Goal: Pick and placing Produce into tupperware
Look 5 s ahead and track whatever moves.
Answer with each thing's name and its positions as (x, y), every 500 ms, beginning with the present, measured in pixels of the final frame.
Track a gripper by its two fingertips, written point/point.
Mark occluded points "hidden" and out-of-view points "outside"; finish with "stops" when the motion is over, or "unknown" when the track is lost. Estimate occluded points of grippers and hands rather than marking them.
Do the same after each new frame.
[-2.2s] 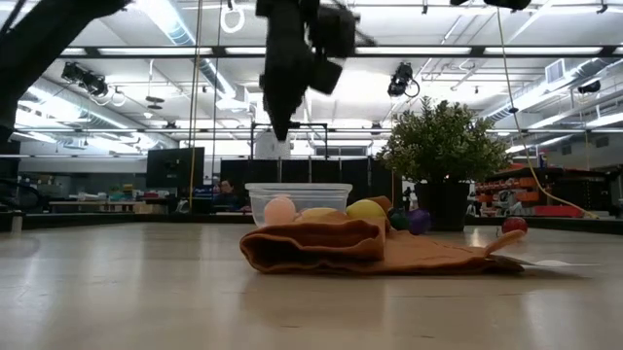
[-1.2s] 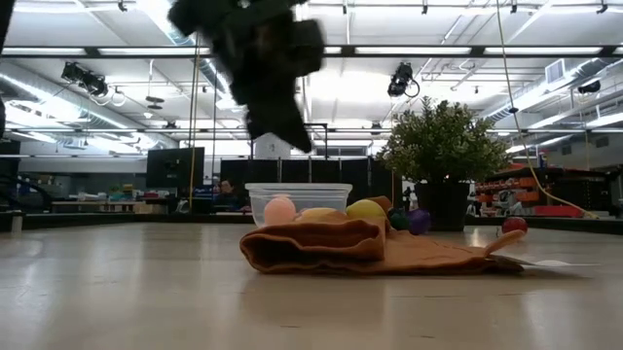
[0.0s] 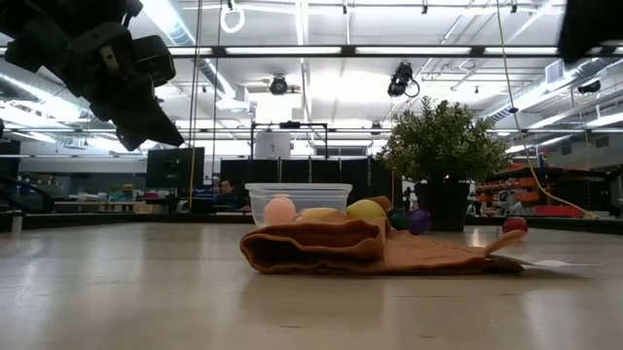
small red fruit: (514, 228) (514, 228) (514, 228) (514, 228) (514, 228) (514, 228) (514, 228) (514, 228) (514, 228) (511, 228) (483, 202)
robot's right gripper: (563, 62)/(569, 72) (558, 167)/(580, 177) (480, 173)/(533, 191) (490, 203)/(546, 213) (491, 229)/(548, 236) (491, 229)/(541, 235) (491, 229)/(540, 236) (495, 230)/(533, 235) (500, 230)/(527, 234) (503, 231)/(521, 233) (484, 220)/(501, 224)

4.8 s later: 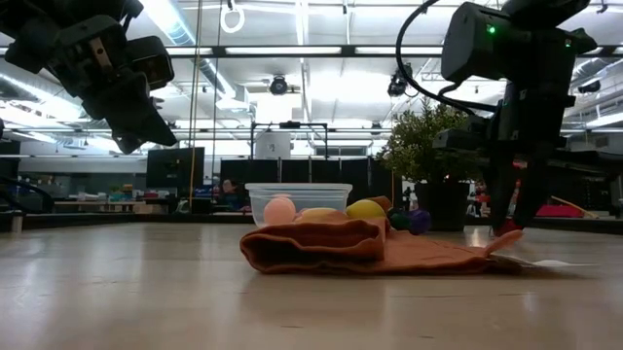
small red fruit: (508, 227) (444, 164) (381, 101) (330, 97) (279, 93) (283, 128) (305, 145) (320, 143) (328, 153) (329, 180) (330, 191)
robot's right gripper: (498, 230)/(515, 233) (449, 187)/(464, 192) (372, 100)/(385, 109) (276, 60)/(286, 71) (264, 82)/(274, 90) (276, 132)/(286, 137) (298, 143)/(307, 147) (317, 135)/(322, 138) (327, 148)/(331, 149) (327, 185)/(331, 185) (326, 188)/(329, 187)

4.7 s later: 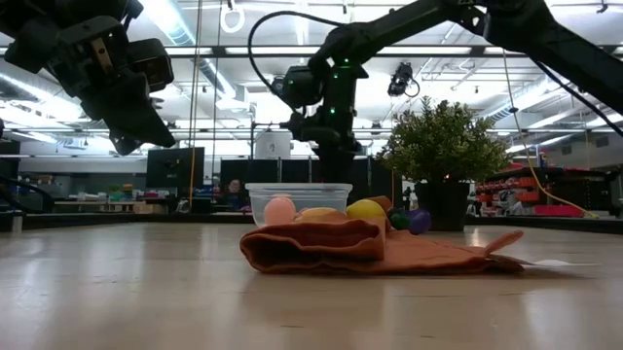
robot's left gripper: (171, 144)/(171, 143) (171, 144)/(171, 143) (172, 145)/(171, 142) (171, 144)/(171, 143) (171, 144)/(171, 143) (171, 144)/(171, 143) (171, 144)/(171, 143) (171, 145)/(171, 143) (171, 145)/(170, 143) (168, 147)/(168, 146) (155, 146)/(155, 145)
robot's right gripper: (328, 188)/(332, 188) (326, 188)/(329, 187) (327, 188)/(330, 188) (330, 195)/(334, 195) (324, 197)/(328, 197) (324, 208)/(328, 208) (324, 208)/(328, 208) (314, 182)/(319, 182) (337, 131)/(338, 136) (333, 123)/(337, 130) (346, 149)/(350, 156)

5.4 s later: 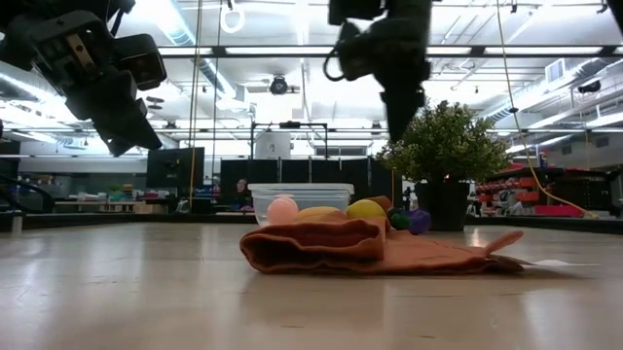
purple toy eggplant: (411, 221) (411, 221) (411, 221) (411, 221) (411, 221) (411, 221) (411, 221) (412, 221) (414, 222) (426, 222) (430, 223)
robot's right gripper: (392, 135)/(395, 143) (429, 159)/(414, 164) (427, 188)/(404, 188) (419, 196)/(393, 192) (422, 207)/(397, 203) (427, 218)/(401, 213) (426, 217)/(403, 214) (422, 217)/(405, 214) (420, 216)/(409, 214) (427, 214)/(421, 213) (421, 206)/(420, 206)

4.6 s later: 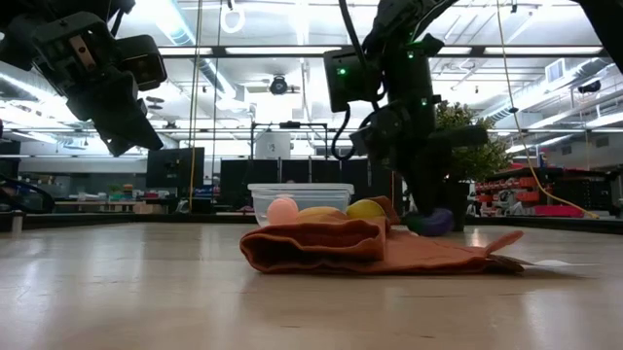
purple toy eggplant: (428, 223) (431, 223) (431, 223) (432, 223) (434, 223) (435, 223) (428, 214) (420, 203) (387, 174) (338, 135) (306, 118)
robot's right gripper: (428, 214)/(425, 213) (420, 204)/(419, 204) (424, 208)/(407, 207) (434, 216)/(416, 213) (437, 218)/(419, 216) (441, 228)/(425, 225) (433, 228)/(424, 226) (426, 214)/(418, 213) (372, 162)/(366, 163) (322, 118)/(319, 121) (300, 108)/(300, 109)

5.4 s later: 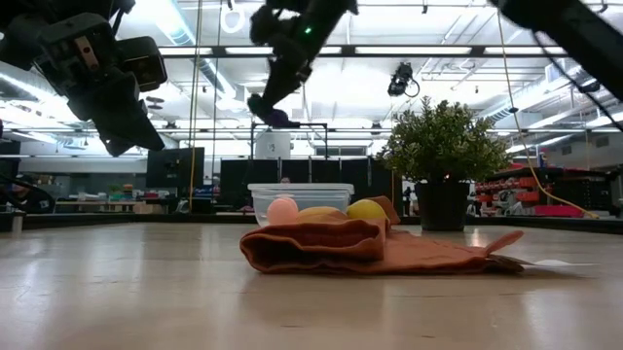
purple toy eggplant: (270, 113) (302, 149) (305, 168) (304, 184) (304, 191) (306, 194) (308, 196) (308, 196) hidden hidden hidden
robot's right gripper: (264, 107)/(266, 108) (296, 144)/(298, 144) (298, 163)/(301, 163) (295, 181)/(299, 181) (302, 194)/(306, 194) (302, 195)/(306, 195) (300, 195)/(304, 195) (298, 194)/(302, 195) (307, 211)/(312, 211) (308, 211)/(314, 211) (304, 190)/(311, 190)

